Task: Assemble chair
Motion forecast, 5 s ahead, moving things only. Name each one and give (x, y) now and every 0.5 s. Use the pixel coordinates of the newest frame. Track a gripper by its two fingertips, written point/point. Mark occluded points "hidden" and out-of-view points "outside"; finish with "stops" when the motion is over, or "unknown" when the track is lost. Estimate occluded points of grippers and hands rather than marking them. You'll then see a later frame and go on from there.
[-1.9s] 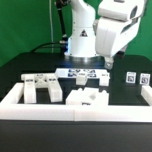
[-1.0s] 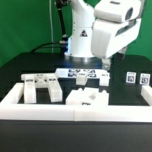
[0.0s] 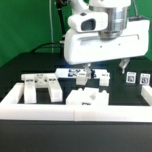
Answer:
white chair seat: (87, 99) (87, 99) (87, 99) (87, 99) (87, 99) (87, 100) (103, 100) (119, 100) (128, 100) (130, 101) (130, 101)
gripper: (95, 76)/(118, 72) (88, 83)/(114, 83) (91, 91)/(117, 92) (93, 102)/(119, 102) (102, 103)/(110, 103) (105, 103)/(106, 103) (112, 103)/(113, 103) (133, 103)/(134, 103) (145, 102)/(146, 101) (139, 102)/(146, 102) (123, 99)/(148, 98)

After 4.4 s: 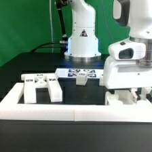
gripper: (144, 102)/(145, 102) (124, 100)/(148, 99) (109, 83)/(134, 83) (102, 80)/(127, 80) (95, 74)/(118, 75) (94, 74)/(116, 75) (92, 75)/(112, 76) (92, 75)/(113, 75) (92, 74)/(113, 75) (93, 78)/(113, 78) (93, 80)/(113, 81)

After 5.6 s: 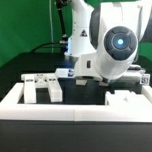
white chair leg: (104, 78) (104, 78) (106, 70) (109, 69) (111, 69) (114, 70) (116, 71) (121, 69) (127, 69) (134, 72) (140, 75)
gripper: (99, 81)/(108, 81) (99, 80)/(108, 80) (102, 72)/(111, 72) (104, 71)/(114, 70) (107, 69)/(117, 68) (108, 66)/(119, 66) (108, 66)/(120, 66) (118, 60)/(130, 60) (125, 61)/(137, 61) (130, 63)/(142, 62) (134, 67)/(147, 66)

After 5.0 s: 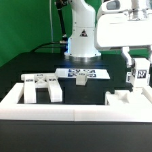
white chair leg: (140, 75) (146, 83) (146, 84) (147, 84) (146, 85) (146, 88) (146, 89) stops
gripper: (134, 67)/(147, 66) (140, 74)/outside (141, 76)/outside (142, 76)/outside (141, 75)/outside (140, 79)/outside (142, 80)/outside (136, 81)/outside (132, 77)/outside (132, 73)/outside (132, 78)/outside

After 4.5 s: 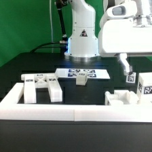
white chair seat: (130, 101) (130, 101) (130, 101) (130, 101) (130, 101) (132, 101) (136, 101) stops
white chair leg: (146, 90) (146, 90) (146, 90) (146, 90) (146, 90) (148, 90) (150, 90) stops
gripper: (132, 73)/outside (132, 78)/outside (134, 80)/outside (136, 83)/outside (142, 82)/outside (142, 80)/outside (146, 80)/outside (146, 81)/outside (139, 80)/outside (138, 82)/outside (139, 84)/outside

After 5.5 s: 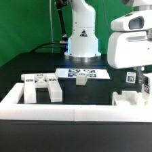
gripper: (144, 84)/outside (146, 83)/outside (146, 83)/outside (147, 82)/outside (147, 82)/outside (141, 82)/outside (140, 84)/outside (140, 85)/outside (147, 84)/outside (145, 85)/outside (143, 85)/outside

